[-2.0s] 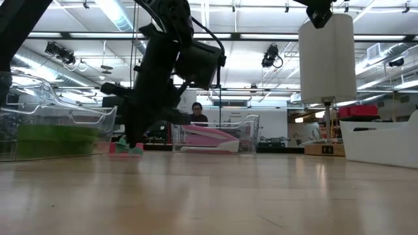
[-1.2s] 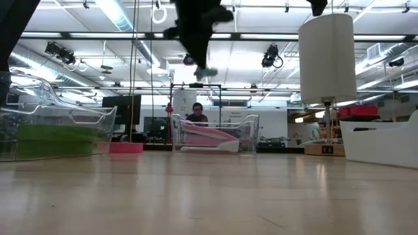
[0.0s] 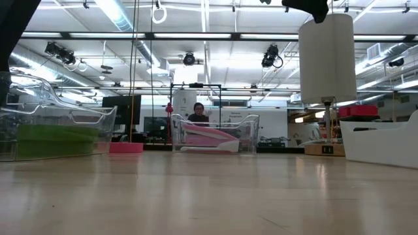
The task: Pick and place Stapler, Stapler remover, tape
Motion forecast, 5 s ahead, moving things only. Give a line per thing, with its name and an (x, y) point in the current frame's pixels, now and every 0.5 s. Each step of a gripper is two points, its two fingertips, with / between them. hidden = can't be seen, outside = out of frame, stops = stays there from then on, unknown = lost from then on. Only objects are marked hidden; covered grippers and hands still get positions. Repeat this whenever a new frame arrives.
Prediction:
teal staple remover: (266, 1) (279, 2) (282, 2) (283, 3) (284, 2) (285, 1) (284, 1) (284, 1) (283, 1) (284, 1) (292, 6)
robot's right gripper: outside/(282, 3) outside/(280, 5) outside/(279, 5) outside outside outside outside outside outside outside outside

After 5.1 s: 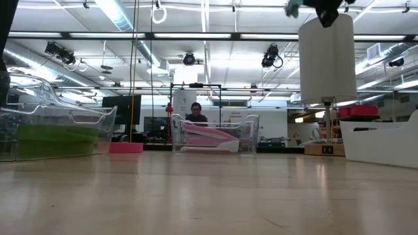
teal staple remover: (293, 7) (321, 46) (356, 69) hidden hidden hidden hidden hidden hidden hidden hidden
robot's left gripper: outside outside outside outside outside outside outside outside (210, 8)/outside (195, 31)/(198, 20) (164, 45)/(163, 34)
robot's right gripper: outside (325, 38)/(321, 44) (358, 63)/(354, 68) (389, 75)/(383, 80) (401, 87)/(395, 90) (406, 87)/(394, 95) (344, 53)/(335, 68) (310, 19)/(304, 36) (306, 15)/(301, 33) stops

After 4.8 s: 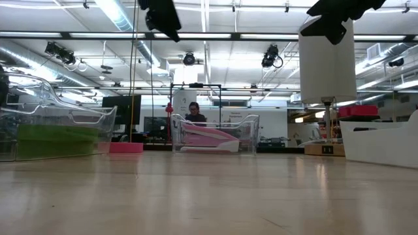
robot's left gripper: (176, 40)/(177, 29) (140, 52)/(137, 43) (118, 65)/(113, 57) (103, 80)/(94, 72) (114, 67)/(115, 59) (119, 78)/(129, 75) (113, 100)/(126, 101) (107, 115)/(124, 118) (98, 134)/(115, 137) (95, 142)/(114, 145) (99, 143)/(111, 145)
robot's right gripper: (307, 16)/(302, 34) (304, 22)/(300, 37) (301, 23)/(299, 37) (297, 31)/(296, 44) (285, 23)/(285, 38) (284, 21)/(284, 36) (284, 21)/(284, 37) (280, 28)/(281, 43) (279, 32)/(279, 47) stops

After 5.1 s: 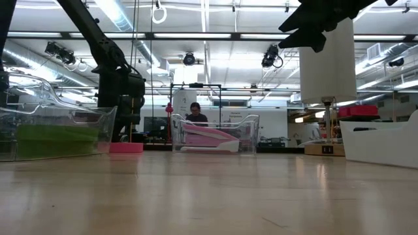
pink tape roll: (126, 148) (126, 148) (127, 148) (128, 148) (133, 127) (144, 82) (133, 45) (106, 26) (74, 15) (61, 8) (43, 1)
robot's left gripper: (100, 143)/(111, 145) (102, 144)/(114, 145) (102, 145)/(115, 145) (103, 148)/(109, 149) (110, 132)/(115, 133) (131, 85)/(136, 85) (125, 55)/(128, 53) (111, 43)/(110, 41) (97, 37)/(92, 34) (87, 28)/(81, 23) (79, 23)/(70, 18)
robot's right gripper: (279, 32)/(279, 47) (278, 31)/(278, 46) (278, 31)/(278, 46) (278, 30)/(278, 45) (278, 31)/(278, 45) (278, 30)/(277, 44) (278, 30)/(277, 43) (276, 26)/(275, 40) stops

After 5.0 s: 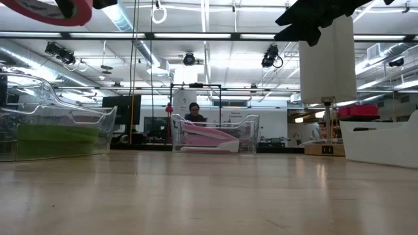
pink tape roll: (43, 1) (18, 56) (26, 86) (29, 104) (29, 116) (29, 119) (29, 122) stops
robot's left gripper: (79, 23)/(70, 18) (49, 71)/(38, 68) (60, 94)/(50, 93) (67, 103)/(56, 103) (71, 103)/(53, 104) (82, 91)/(60, 91) (130, 52)/(120, 52) (157, 38)/(155, 35) (160, 37)/(159, 34) stops

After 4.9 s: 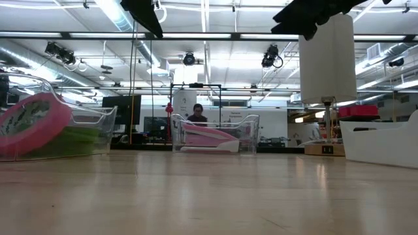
robot's left gripper: (161, 36)/(160, 33) (161, 36)/(160, 33) (161, 36)/(161, 33) (161, 36)/(161, 33) (161, 36)/(161, 33) (161, 36)/(161, 33) (161, 36)/(161, 33) (161, 36)/(161, 33) (161, 36)/(161, 33) (163, 35)/(163, 31) (191, 3)/outside
robot's right gripper: (273, 21)/(272, 32) (274, 39)/(274, 42) (298, 57)/(298, 57) (321, 63)/(321, 63) (331, 60)/(331, 60) (338, 50)/(338, 50) (337, 53)/(337, 53) stops

